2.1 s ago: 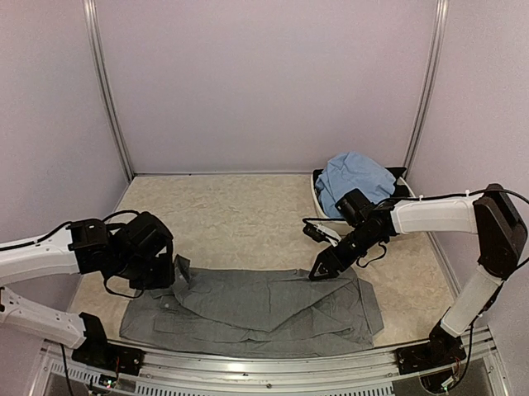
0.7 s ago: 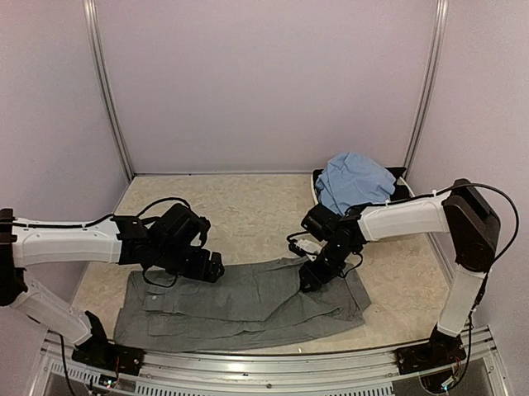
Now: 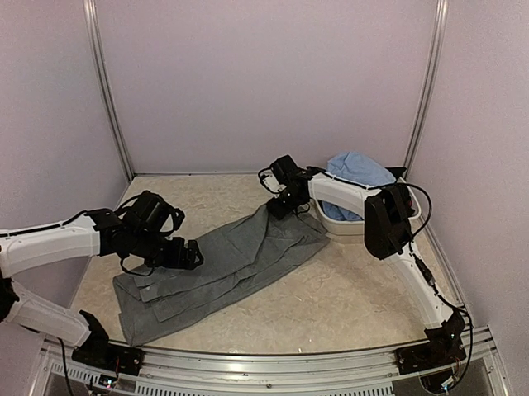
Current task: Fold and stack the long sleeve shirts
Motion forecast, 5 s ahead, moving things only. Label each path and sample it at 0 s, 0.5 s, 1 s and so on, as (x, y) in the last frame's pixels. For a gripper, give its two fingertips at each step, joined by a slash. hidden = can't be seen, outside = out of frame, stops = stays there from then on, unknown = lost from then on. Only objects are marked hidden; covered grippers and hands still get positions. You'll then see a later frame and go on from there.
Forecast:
grey long sleeve shirt: (217, 270) (217, 270) (226, 275) (250, 291) (255, 295) (253, 295) (248, 296) (240, 299) (240, 299) (240, 299) (241, 293)
robot's left gripper: (173, 260)/(202, 261) (177, 284)/(206, 286) (213, 305)/(240, 311) (266, 327)/(289, 340) (258, 282)/(282, 290) (228, 244)/(255, 246) (210, 238)/(237, 237) (198, 247)/(225, 245) (201, 249)/(227, 247) stops
robot's right gripper: (273, 214)/(285, 205) (284, 209)/(296, 199) (295, 191)/(308, 181) (305, 208)/(319, 200) (277, 218)/(290, 212) (264, 221)/(278, 216) (248, 217)/(260, 215) (224, 225)/(234, 222) (234, 176)/(247, 168) (267, 234)/(282, 225) (272, 235)/(288, 227)

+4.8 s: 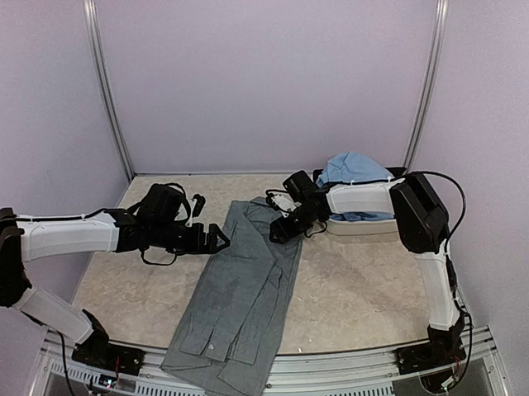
grey long sleeve shirt: (240, 299) (243, 285) (248, 274) (266, 270) (271, 270) (271, 270) (271, 270) (271, 269) (271, 269) (269, 265) (268, 258)
robot's left gripper: (202, 246)/(229, 243) (200, 249)/(227, 246) (218, 283)/(245, 288) (249, 299)/(273, 308) (242, 278)/(267, 291) (235, 321)/(248, 355) (243, 323)/(249, 359) (251, 328)/(254, 351) (257, 340)/(258, 340) (254, 328)/(254, 329) (249, 308)/(249, 309)
robot's right gripper: (272, 239)/(287, 231) (269, 222)/(284, 214) (269, 206)/(285, 195) (276, 175)/(293, 164) (305, 228)/(320, 214) (315, 330)/(324, 312) (307, 346)/(319, 323) (306, 344)/(320, 324) (311, 339)/(325, 320) (311, 332)/(324, 311) (297, 338)/(310, 311)

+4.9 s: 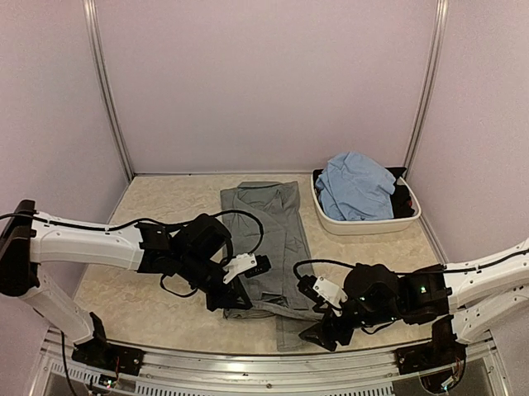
grey long sleeve shirt: (268, 258) (268, 259) (268, 259) (268, 259) (268, 263) (268, 269) (271, 263) (273, 256) (273, 254) (274, 252) (276, 250)
robot's left gripper: (250, 307)/(250, 307) (247, 309)/(247, 309) (245, 306)/(245, 306) (245, 305)/(245, 305) (245, 306)/(245, 306) (251, 332)/(251, 332) (250, 274)/(250, 274) (247, 253)/(248, 253) (242, 256)/(243, 257) (231, 247)/(236, 249) (223, 222)/(231, 223)
robot's right gripper: (300, 337)/(313, 311) (294, 348)/(307, 318) (305, 347)/(317, 315) (310, 344)/(320, 315) (305, 323)/(306, 321) (305, 330)/(306, 330) (314, 289)/(314, 288) (306, 249)/(306, 249) (299, 247)/(299, 247) (301, 245)/(309, 239) (301, 230)/(316, 220)

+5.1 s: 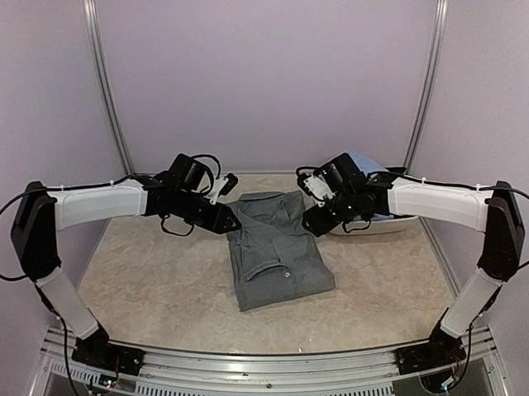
grey long sleeve shirt: (276, 250) (276, 250) (276, 250) (275, 250) (275, 250) (275, 251) (271, 256) (265, 274) (264, 280) (262, 280) (264, 285)
robot's left gripper: (234, 226)/(241, 228) (265, 271)/(271, 278) (256, 244)/(263, 252) (242, 215)/(258, 226) (252, 271)/(264, 290) (251, 292)/(258, 311) (251, 309)/(251, 309) (242, 330)/(242, 330) (239, 336)/(239, 336) (236, 328)/(236, 328) (237, 335)/(237, 335)
robot's right gripper: (304, 225)/(321, 215) (314, 240)/(330, 230) (313, 246)/(329, 236) (317, 255)/(332, 245) (320, 274)/(338, 261) (317, 276)/(335, 266) (319, 275)/(334, 264) (310, 327)/(321, 303) (292, 340)/(304, 312) (297, 337)/(305, 316) (301, 329)/(301, 329)

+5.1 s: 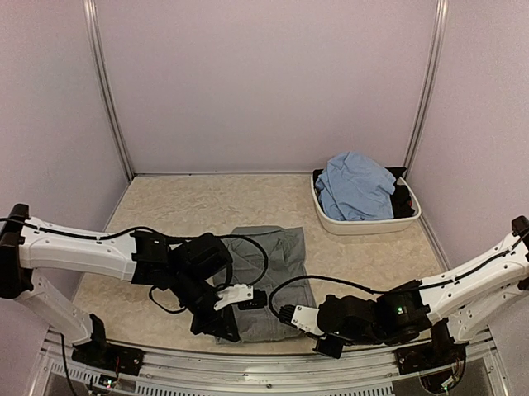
grey long sleeve shirt: (264, 286) (279, 290) (286, 282) (291, 271) (286, 271) (287, 271) (291, 267) (290, 257) (284, 249) stops
robot's left gripper: (237, 339)/(237, 339) (241, 291)/(241, 291) (263, 255)/(263, 255) (275, 240)/(275, 240) (256, 249)/(256, 249) (258, 246)/(258, 246) (274, 236)/(274, 236) (273, 220)/(273, 220) (270, 210)/(273, 211) (269, 205)/(284, 209) (252, 182)/(273, 188)
robot's right gripper: (302, 332)/(302, 332) (305, 302)/(305, 302) (320, 274)/(321, 274) (322, 258)/(322, 258) (306, 278)/(306, 277) (309, 279)/(309, 279) (322, 262)/(323, 262) (331, 251)/(334, 251) (325, 250)/(333, 249) (322, 241)/(338, 238) (317, 235)/(323, 233)

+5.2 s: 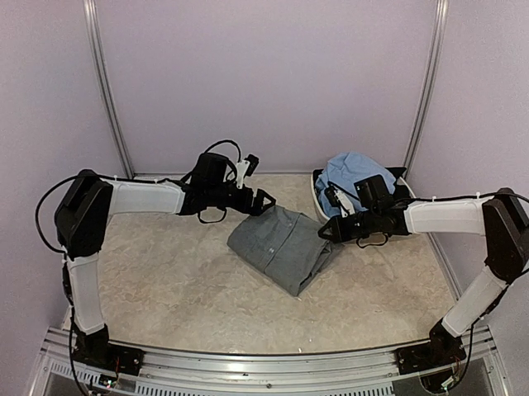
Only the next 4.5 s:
grey long sleeve shirt: (285, 248) (286, 248) (287, 248) (287, 248) (287, 248) (275, 255) (265, 265) (264, 271) stops
robot's left gripper: (254, 195)/(275, 203) (271, 204)/(293, 213) (266, 219)/(289, 227) (262, 217)/(284, 225) (253, 193)/(273, 193) (239, 223)/(259, 220) (209, 223)/(231, 218) (206, 241)/(227, 237) (241, 264)/(266, 272) (249, 279)/(273, 292)
robot's right gripper: (320, 233)/(320, 233) (329, 236)/(332, 236) (330, 247)/(340, 245) (323, 231)/(338, 227) (303, 239)/(317, 233) (284, 247)/(297, 241) (268, 268)/(275, 257) (278, 259)/(288, 245) (274, 231)/(289, 223) (270, 239)/(283, 234)

